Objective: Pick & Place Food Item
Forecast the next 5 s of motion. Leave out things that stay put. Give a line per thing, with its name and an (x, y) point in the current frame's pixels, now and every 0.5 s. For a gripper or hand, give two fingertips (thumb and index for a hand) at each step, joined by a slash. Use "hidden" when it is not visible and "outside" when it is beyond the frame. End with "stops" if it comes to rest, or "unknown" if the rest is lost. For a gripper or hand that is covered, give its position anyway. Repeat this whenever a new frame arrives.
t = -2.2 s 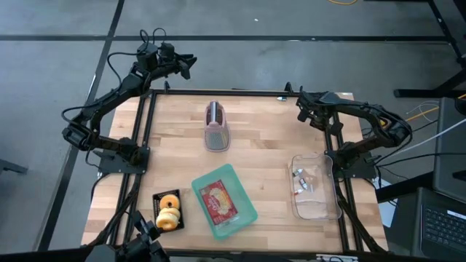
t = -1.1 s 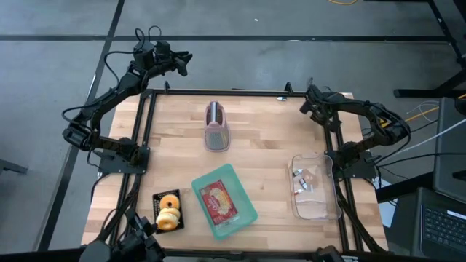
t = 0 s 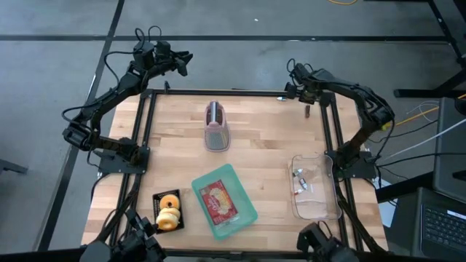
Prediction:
robot's right gripper: (306, 102)/(306, 102) (313, 89)/(313, 89) (301, 96)/(304, 96) (297, 98)/(307, 98) (299, 102)/(307, 102) (299, 109)/(307, 110) (301, 108)/(307, 110) (299, 113)/(306, 114) (299, 118)/(306, 119) (300, 121)/(308, 122) (300, 104)/(307, 105)

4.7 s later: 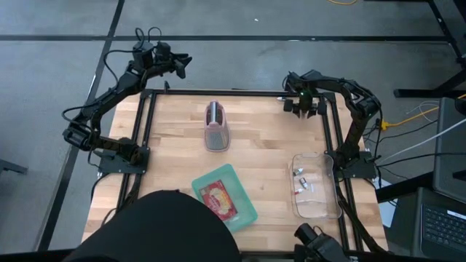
brown cosmetic tube: (303, 111) (303, 111) (303, 111) (302, 111) (301, 111) (297, 107) (294, 104) (300, 127) (312, 165) (310, 184) (303, 188)
robot's left gripper: (189, 55)/(192, 58) (187, 54)/(191, 57) (187, 55)/(191, 57) (187, 57)/(191, 60) (186, 56)/(190, 59) (186, 56)/(190, 59) (187, 56)/(190, 58) (187, 55)/(191, 58) (188, 55)/(191, 58) (188, 56)/(192, 59) (204, 61)/(206, 65)
robot's right gripper: (300, 118)/(307, 119) (300, 102)/(307, 103) (300, 105)/(307, 106) (299, 111)/(305, 111) (299, 111)/(301, 111) (298, 104)/(298, 104) (293, 98)/(293, 98) (298, 121)/(299, 121) (311, 164)/(312, 164) (307, 177)/(316, 176) (292, 140)/(302, 141)

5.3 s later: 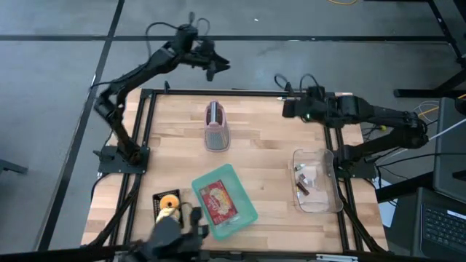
hand on the left: outside outside (185, 219)/(179, 203) (181, 216)/(175, 200) outside outside (172, 211)/(166, 195) (172, 211)/(166, 195) (173, 210)/(167, 194) (174, 208)/(168, 193) outside
robot's left gripper: (227, 63)/(228, 67) (242, 65)/(243, 69) (215, 35)/(219, 38) (209, 33)/(212, 37) (206, 30)/(209, 34) stops
robot's right gripper: (290, 106)/(300, 107) (291, 83)/(299, 81) (285, 93)/(290, 88) (294, 95)/(301, 96) (302, 88)/(308, 92) (308, 83)/(313, 89) (309, 92)/(313, 98) (308, 96)/(310, 102) (302, 95)/(305, 101) (288, 95)/(293, 101) (273, 85)/(277, 84)

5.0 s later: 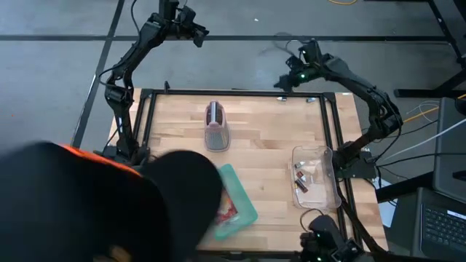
hand on the left: outside outside (181, 208)/(174, 193) (181, 208)/(174, 192) (181, 207)/(174, 192) (181, 207)/(174, 192) (181, 208)/(174, 193) (183, 210)/(176, 194) (193, 209)/(187, 194) (198, 209)/(191, 194) (198, 209)/(191, 194)
robot's left gripper: (206, 29)/(209, 32) (208, 30)/(211, 33) (207, 29)/(211, 33) (207, 28)/(210, 32) (207, 27)/(210, 31) (207, 27)/(210, 31) (207, 27)/(210, 31) (207, 30)/(211, 34) (215, 44)/(218, 47) stops
robot's right gripper: (273, 85)/(277, 84) (303, 91)/(306, 85) (311, 96)/(314, 89) (309, 101)/(312, 95) (305, 97)/(307, 90) (301, 88)/(304, 82) (307, 93)/(310, 86) (305, 105)/(308, 99) (304, 106)/(307, 100) (300, 101)/(300, 100) (276, 99)/(276, 99)

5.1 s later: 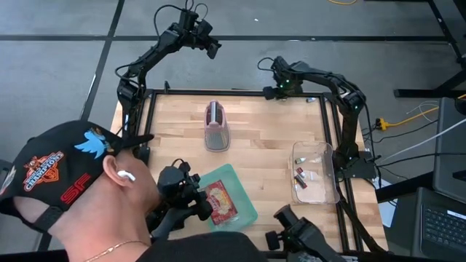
small bottle with black cap: (282, 98) (282, 98) (282, 98) (275, 113) (273, 119) (273, 119) (272, 119) (272, 118) (272, 118) hidden hidden
hand on the left: (198, 209)/(191, 194) (198, 209)/(191, 194) (198, 208)/(191, 193) (198, 209)/(191, 194) (198, 209)/(191, 194) outside outside (205, 224)/(199, 208) stops
robot's left gripper: (218, 42)/(221, 46) (218, 42)/(221, 46) (218, 42)/(221, 45) (218, 42)/(221, 45) (219, 41)/(222, 45) (233, 50)/(235, 55) (229, 52)/(232, 56) (224, 49)/(227, 52) stops
robot's right gripper: (277, 100)/(277, 100) (282, 96)/(282, 96) (284, 95)/(284, 95) (275, 105)/(275, 105) (249, 111)/(249, 111) (248, 74)/(248, 74) (269, 86)/(272, 85) (270, 96)/(277, 93) (271, 108)/(276, 103) (273, 120)/(276, 114) (270, 123)/(274, 118)

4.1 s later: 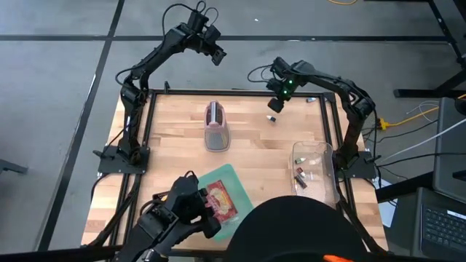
small bottle with black cap: (272, 118) hidden hidden hidden hidden hidden hidden hidden (313, 172) stops
robot's left gripper: (223, 51)/(226, 55) (223, 52)/(226, 55) (223, 51)/(226, 55) (223, 51)/(226, 55) (223, 51)/(226, 55) (223, 51)/(226, 55) (223, 51)/(226, 54) (226, 54)/(229, 58) (234, 61)/(236, 65) (238, 63)/(240, 67) (234, 60)/(237, 64)
robot's right gripper: (273, 110)/(277, 104) (273, 123)/(276, 117) (270, 123)/(274, 118) (272, 125)/(276, 121) (274, 123)/(275, 122) (283, 124)/(284, 124) (307, 137)/(309, 136) (317, 167)/(318, 166) (307, 169)/(315, 165) (305, 118)/(306, 117) (312, 93)/(312, 93)

